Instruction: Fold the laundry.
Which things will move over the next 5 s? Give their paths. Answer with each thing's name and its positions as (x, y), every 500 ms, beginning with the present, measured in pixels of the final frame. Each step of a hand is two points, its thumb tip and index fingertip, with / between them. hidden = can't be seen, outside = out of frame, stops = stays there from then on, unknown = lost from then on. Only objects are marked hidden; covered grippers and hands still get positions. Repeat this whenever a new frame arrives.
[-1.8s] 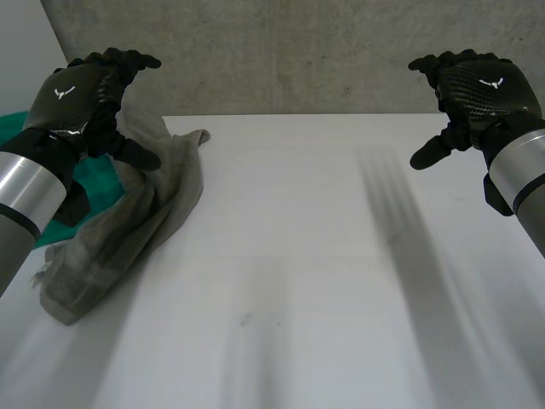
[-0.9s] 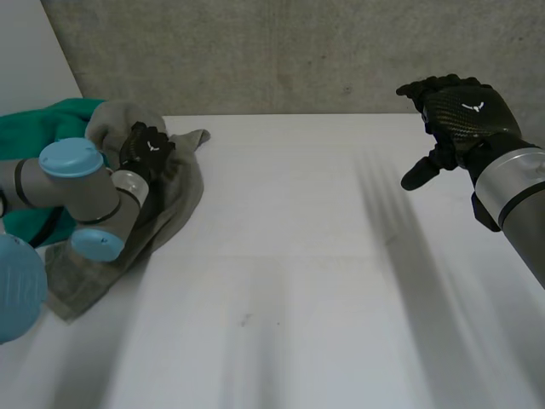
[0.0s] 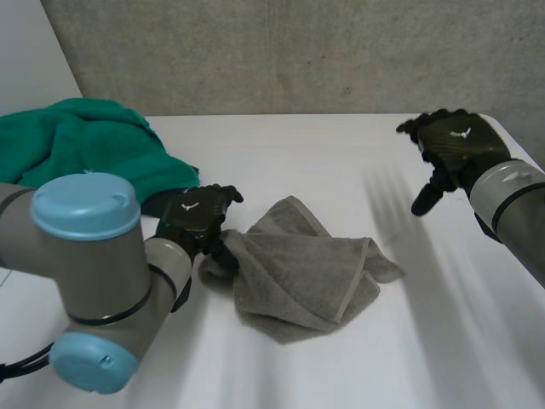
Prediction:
gray towel: (298, 271) (298, 271) (304, 216) (310, 237) (294, 284) (303, 136) (304, 137) (295, 208) (290, 229) (302, 182) (330, 163)
left robot hand: (235, 268)/(241, 199) (257, 258)/(309, 180) (271, 206)/(296, 155) (292, 258)/(283, 200) (226, 187)/(244, 100) (226, 79)/(235, 35) (222, 129)/(231, 98) (206, 223)/(221, 181) (187, 251)/(206, 209) (155, 163)/(170, 128) (159, 95)/(168, 64)
right robot hand: (415, 212)/(399, 130) (413, 315)/(378, 237) (395, 206)/(378, 162) (362, 164)/(347, 132) (364, 228)/(342, 194) (419, 91)/(407, 62) (416, 131)/(404, 103) (402, 226)/(386, 199) (403, 251)/(385, 224) (457, 182)/(434, 149) (480, 103)/(458, 74)

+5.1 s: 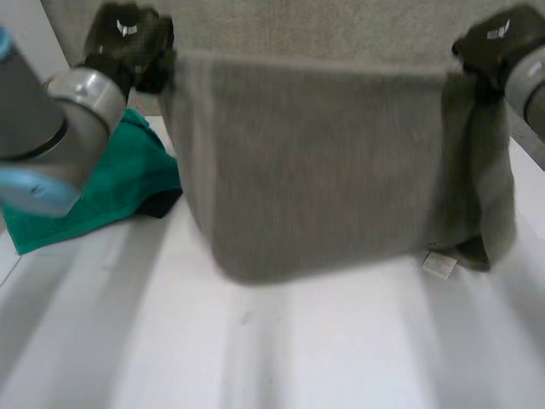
gray towel: (336, 162) (349, 81) (339, 207) (335, 202) (333, 194) (339, 267) (341, 265) (340, 259) (348, 261) (356, 265) (342, 265)
left robot hand: (162, 85)/(170, 55) (157, 68)/(162, 41) (184, 222)/(193, 198) (172, 194)/(180, 172) (163, 182)/(171, 162) (147, 294)/(170, 263) (172, 254)/(196, 195) (185, 248)/(210, 177) (185, 253)/(213, 176) (193, 249)/(223, 169) (227, 253)/(261, 171)
right robot hand: (481, 89)/(460, 61) (473, 78)/(457, 47) (467, 242)/(441, 172) (439, 262)/(429, 210) (455, 238)/(452, 213) (521, 269)/(494, 242) (473, 222)/(453, 188) (495, 245)/(480, 214) (491, 248)/(469, 214) (440, 225)/(410, 181) (433, 259)/(413, 218)

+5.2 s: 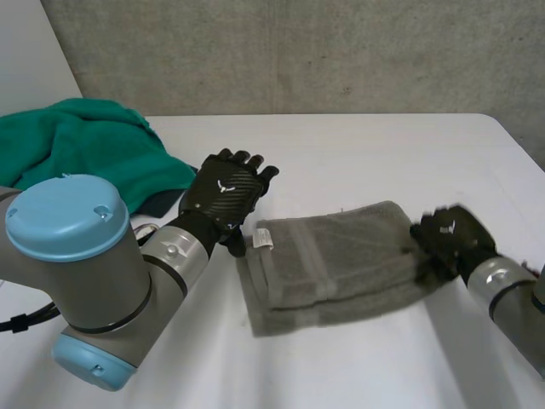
gray towel: (336, 266) (324, 269) (312, 273) (301, 275) (294, 271) (423, 179) (494, 178) (508, 177) stops
green towel: (85, 170) (85, 170) (85, 170) (85, 170) (85, 170) (85, 170) (85, 170) (85, 170) (98, 175) (164, 200) (230, 225)
left robot hand: (241, 254)/(277, 171) (247, 263)/(277, 180) (253, 273)/(277, 189) (269, 278)/(299, 191) (322, 265)/(404, 168) (334, 253)/(415, 147) (342, 254)/(421, 152) (215, 202)/(256, 136) (96, 155)/(101, 124) (143, 182)/(155, 150) (191, 209)/(208, 176)
right robot hand: (430, 273)/(414, 233) (408, 273)/(389, 222) (386, 273)/(365, 210) (364, 277)/(342, 209) (339, 301)/(330, 253) (464, 176)/(467, 149) outside outside (422, 222)/(393, 136) (402, 250)/(376, 178) (381, 278)/(359, 221)

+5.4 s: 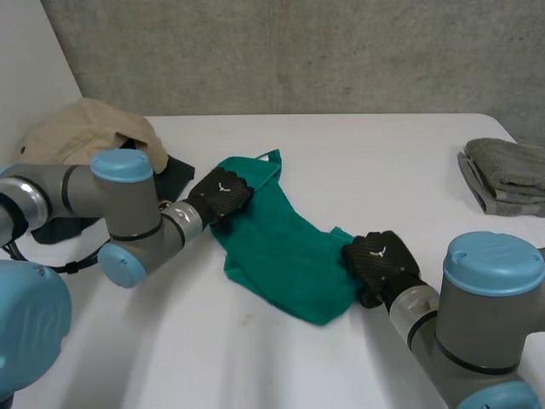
green towel: (283, 245) (325, 200) (307, 252) (307, 252) (307, 252) (307, 252) (308, 251) (349, 232) (349, 245) (356, 236) (360, 216)
left robot hand: (228, 230)/(251, 196) (240, 220)/(257, 170) (257, 233)/(280, 150) (237, 281)/(267, 228) (227, 276)/(258, 233) (234, 283)/(265, 229) (240, 276)/(267, 232) (244, 272)/(272, 213) (260, 285)/(281, 232) (248, 244)/(268, 195) (197, 184)/(210, 146)
right robot hand: (364, 300)/(346, 256) (399, 159)/(378, 115) (395, 173)/(382, 98) (396, 247)/(384, 189) (401, 263)/(392, 218) (407, 254)/(400, 215) (404, 251)/(396, 223) (470, 201)/(454, 175) (456, 243)/(442, 217) (471, 230)/(454, 204) (512, 187)/(490, 163)

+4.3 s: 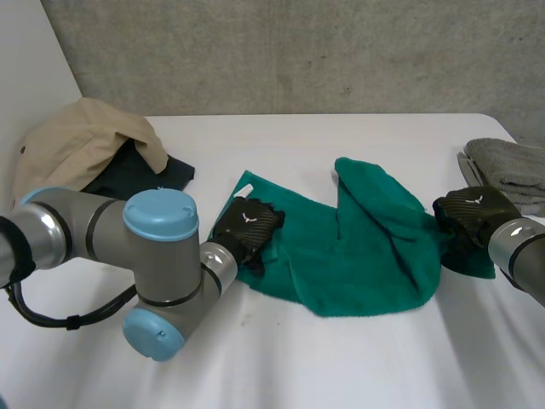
green towel: (349, 246) (366, 222) (351, 209) (339, 236) (327, 263) (323, 266) (325, 252) (327, 238) (365, 240) (349, 236) (324, 247)
left robot hand: (261, 273)/(282, 220) (230, 200)/(246, 158) (148, 158)/(155, 128) (140, 239)/(155, 204) (131, 319)/(156, 280) (141, 324)/(167, 276) (163, 279)/(185, 218) (185, 234)/(203, 160) (200, 227)/(220, 148) (196, 237)/(218, 154) (213, 230)/(237, 144)
right robot hand: (455, 247)/(440, 222) (496, 204)/(475, 177) (536, 162)/(513, 141) (526, 227)/(497, 203) (515, 291)/(481, 264) (508, 308)/(476, 275) (504, 293)/(476, 252) (499, 277)/(477, 229) outside (322, 228)/(294, 196) (357, 262)/(320, 201)

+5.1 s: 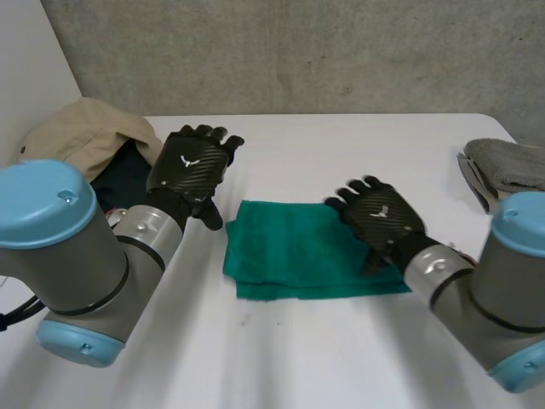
green towel: (319, 251) (311, 249) (300, 258) (300, 258) (299, 257) (291, 250) (409, 104) (524, 154) stops
beige garment: (83, 153) (83, 153) (83, 153) (83, 153) (83, 153) (83, 153) (83, 153) (83, 153) (83, 153) (83, 153) (92, 129)
left robot hand: (218, 228)/(242, 141) (220, 231)/(244, 144) (279, 224)/(301, 137) (272, 292)/(281, 221) (308, 266)/(358, 181) (326, 251)/(402, 158) (328, 212)/(407, 106) (326, 223)/(402, 122) (301, 218)/(369, 120) (155, 155)/(177, 73) (99, 102)/(104, 54)
right robot hand: (366, 271)/(327, 202) (339, 240)/(308, 200) (336, 240)/(315, 161) (350, 281)/(325, 220) (332, 290)/(306, 231) (318, 279)/(295, 237) (434, 102)/(424, 68) outside outside (419, 189)/(397, 104) (421, 223)/(396, 142)

